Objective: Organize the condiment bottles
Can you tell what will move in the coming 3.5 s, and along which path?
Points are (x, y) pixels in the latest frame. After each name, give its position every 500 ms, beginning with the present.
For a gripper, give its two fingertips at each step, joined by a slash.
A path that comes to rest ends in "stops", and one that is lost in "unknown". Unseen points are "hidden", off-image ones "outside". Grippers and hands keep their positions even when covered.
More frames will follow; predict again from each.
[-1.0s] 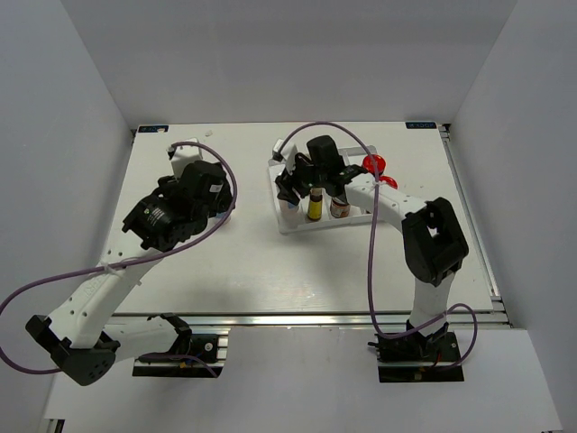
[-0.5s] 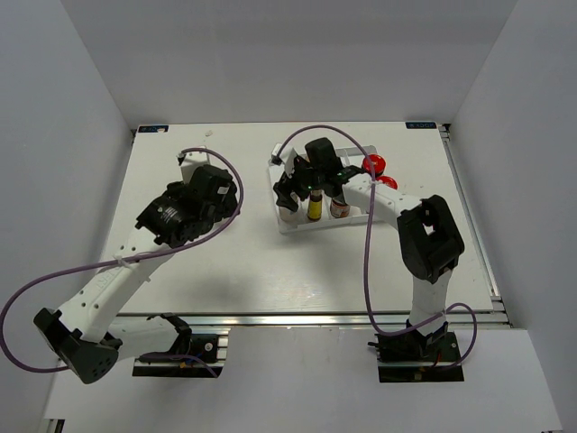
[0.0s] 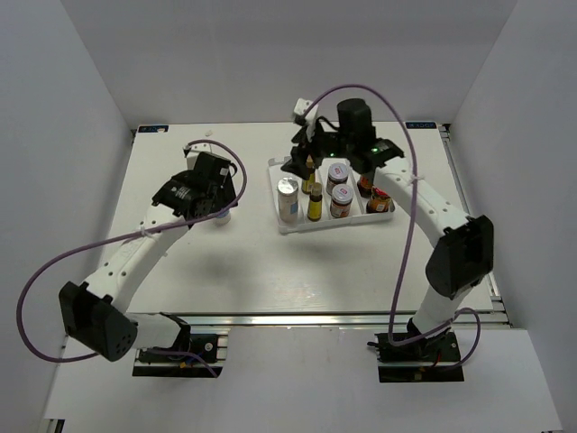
white shaker with blue label: (217, 202) (217, 202) (222, 200) (238, 173) (268, 161) (280, 168) stops
robot's left gripper: (195, 205)/(225, 199) (203, 200)/(231, 195) (207, 195)/(228, 192) (223, 167)/(244, 164) (259, 151)/(278, 151) (268, 156)/(288, 157) (267, 160)/(293, 162) (260, 128)/(290, 129)
robot's right gripper: (281, 167)/(292, 141) (294, 171)/(303, 147) (300, 172)/(309, 149) (303, 175)/(313, 153) (306, 180)/(316, 158) (310, 180)/(320, 158) (313, 178)/(324, 156) (324, 154)/(345, 137)

